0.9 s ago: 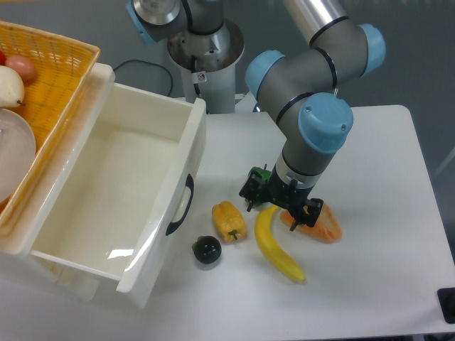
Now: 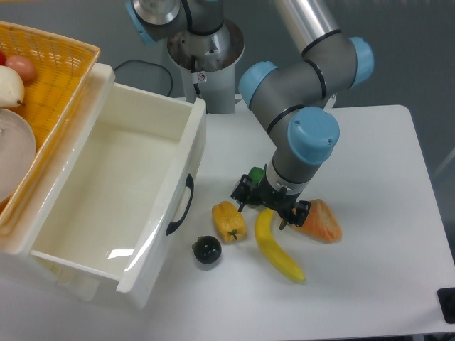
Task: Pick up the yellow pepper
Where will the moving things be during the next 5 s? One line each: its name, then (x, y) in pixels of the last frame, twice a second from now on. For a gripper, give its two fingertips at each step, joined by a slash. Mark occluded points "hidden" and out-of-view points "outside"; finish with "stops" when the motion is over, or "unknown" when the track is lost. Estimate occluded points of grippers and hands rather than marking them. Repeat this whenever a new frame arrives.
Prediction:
yellow bell pepper: (229, 221) (229, 221) (229, 221) (229, 221) (229, 221) (229, 221) (229, 221) (228, 221) (229, 224) (233, 227) (250, 228)
gripper: (278, 226)/(241, 210) (276, 228)/(238, 219) (266, 225)/(229, 216) (267, 218)/(230, 215) (264, 211)/(227, 217) (247, 217)/(211, 224) (246, 220)/(210, 227) (243, 221)/(207, 228) (238, 224)/(214, 228) (233, 227)/(221, 230) (256, 231)/(242, 231)

